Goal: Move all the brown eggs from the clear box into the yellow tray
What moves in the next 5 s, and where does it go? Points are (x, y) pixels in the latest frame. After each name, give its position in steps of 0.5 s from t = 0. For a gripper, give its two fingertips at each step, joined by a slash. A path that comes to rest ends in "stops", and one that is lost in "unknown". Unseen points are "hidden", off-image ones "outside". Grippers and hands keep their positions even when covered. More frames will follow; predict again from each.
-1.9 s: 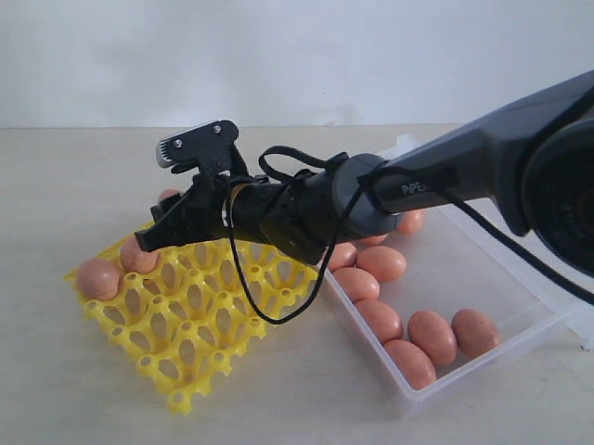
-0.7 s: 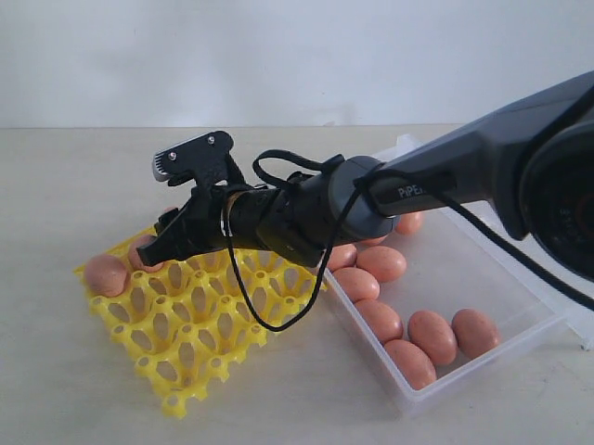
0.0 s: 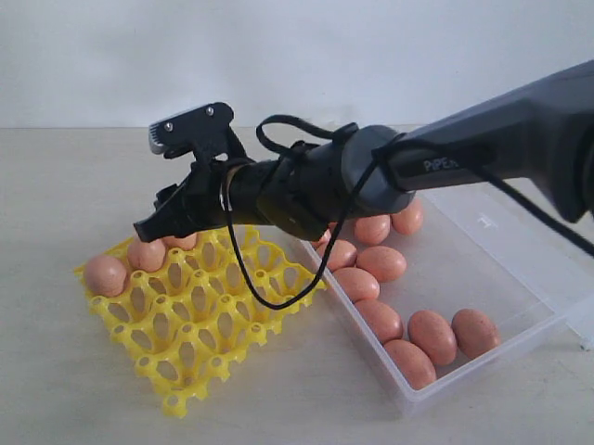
brown egg: (432, 337) (432, 337) (432, 337) (432, 337) (432, 337) (432, 337) (432, 338) (432, 339) (429, 339) (427, 330) (429, 310)
brown egg: (475, 333) (475, 333) (475, 333) (475, 333) (475, 333) (475, 333) (489, 333) stops
robot's right gripper: (159, 208)/(195, 190) (248, 201)/(284, 177) (439, 180)/(477, 153) (407, 253)/(441, 249) (411, 267)/(444, 261) (402, 293)/(435, 290) (412, 328)/(445, 325) (412, 331)/(444, 327) (411, 331)/(436, 328) (407, 323)/(434, 320) (410, 284)/(437, 279)

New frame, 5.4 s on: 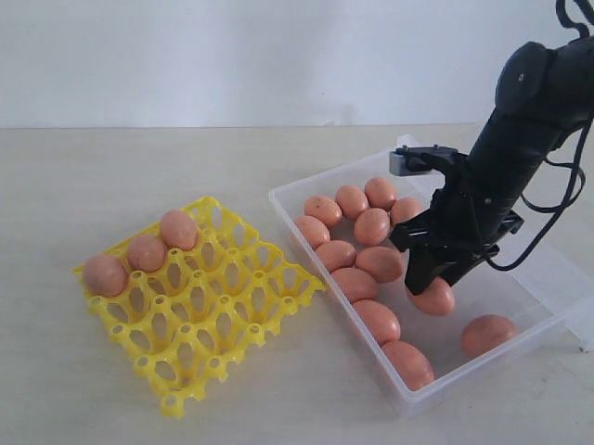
brown egg: (430, 294) (425, 301) (428, 305) (354, 200) (276, 125) (184, 168) (213, 187) (216, 204) (217, 207) hidden (217, 214)
brown egg: (489, 336) (471, 317) (472, 318) (489, 324) (503, 328) stops
robot's right gripper: (411, 286)/(437, 281) (408, 299)/(436, 294) (410, 304)/(437, 300) (401, 192)/(434, 189) (235, 124)/(272, 119) (170, 171)/(203, 170) (198, 194)/(229, 190) (201, 205)/(232, 200) (202, 210)/(234, 204) (201, 207)/(233, 201) (186, 129)/(223, 126)

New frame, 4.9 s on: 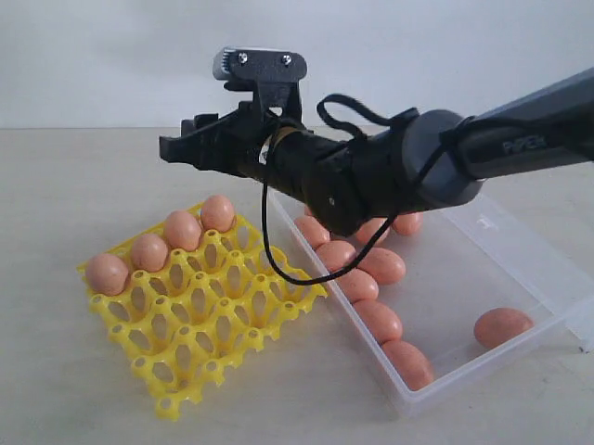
brown egg: (381, 265) (381, 265) (381, 265) (381, 265) (381, 265) (381, 265) (381, 265) (381, 265) (379, 261) (377, 251) (381, 248)
robot's right gripper: (183, 131)/(220, 128) (231, 197)/(269, 187) (277, 155)/(284, 151) (437, 67)/(438, 67) (498, 155)/(499, 155) (434, 233)/(434, 233) (380, 241)/(391, 213) (384, 254)/(387, 220) (378, 273)/(382, 241) (363, 270)/(369, 245) (355, 257)/(374, 242)

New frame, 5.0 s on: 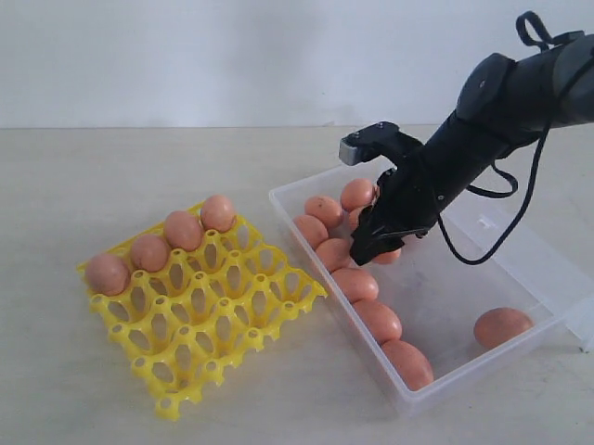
brown egg: (381, 248) hidden (434, 51) (178, 46) (73, 143) hidden hidden hidden hidden (131, 292) (131, 292)
brown egg: hidden (422, 243) (409, 224) (405, 244) (403, 250) stops
brown egg: (368, 222) (368, 243) stops
robot's right gripper: (355, 257)/(374, 242) (387, 244)/(416, 235) (388, 52)/(434, 52) outside/(166, 21) (15, 104)/(51, 123) (51, 239)/(93, 230) (68, 289)/(100, 265) (91, 307)/(120, 282) (93, 306)/(127, 277) (87, 299)/(126, 267) (84, 231)/(98, 224)

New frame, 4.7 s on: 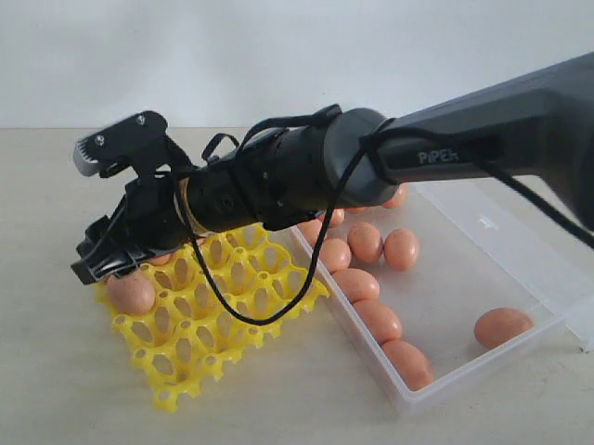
brown egg: (131, 292) (131, 292) (129, 290) (129, 289) (130, 288) (131, 284) stops
robot's right gripper: (80, 256)/(123, 225) (71, 264)/(71, 264) (150, 290)/(150, 290) (139, 301)/(139, 301) (150, 310)/(150, 310) (152, 308)/(152, 308) (134, 295)/(134, 295) (120, 277)/(120, 277) (126, 272)/(126, 272) (153, 300)/(153, 300) (147, 298)/(147, 298)

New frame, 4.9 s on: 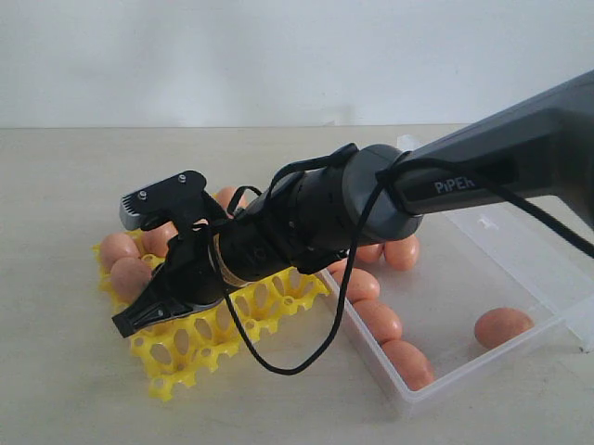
brown egg: (401, 249) (401, 249) (401, 249) (401, 249) (400, 249) (399, 249) (397, 249) (396, 249) (347, 209) (250, 118) (195, 96)
brown egg: (366, 242) (366, 242) (366, 242) (366, 242) (364, 240) (360, 235) (356, 232) (356, 232) (347, 228) stops
robot's right gripper: (149, 301)/(149, 301) (145, 295)/(145, 295) (148, 288)/(148, 288) (142, 290)/(142, 290) (315, 132)/(315, 132) (406, 251)/(452, 244) (371, 245)/(417, 252) (377, 250)/(409, 255) (326, 204)/(359, 211) (218, 127)/(261, 126) (122, 69)/(175, 48)

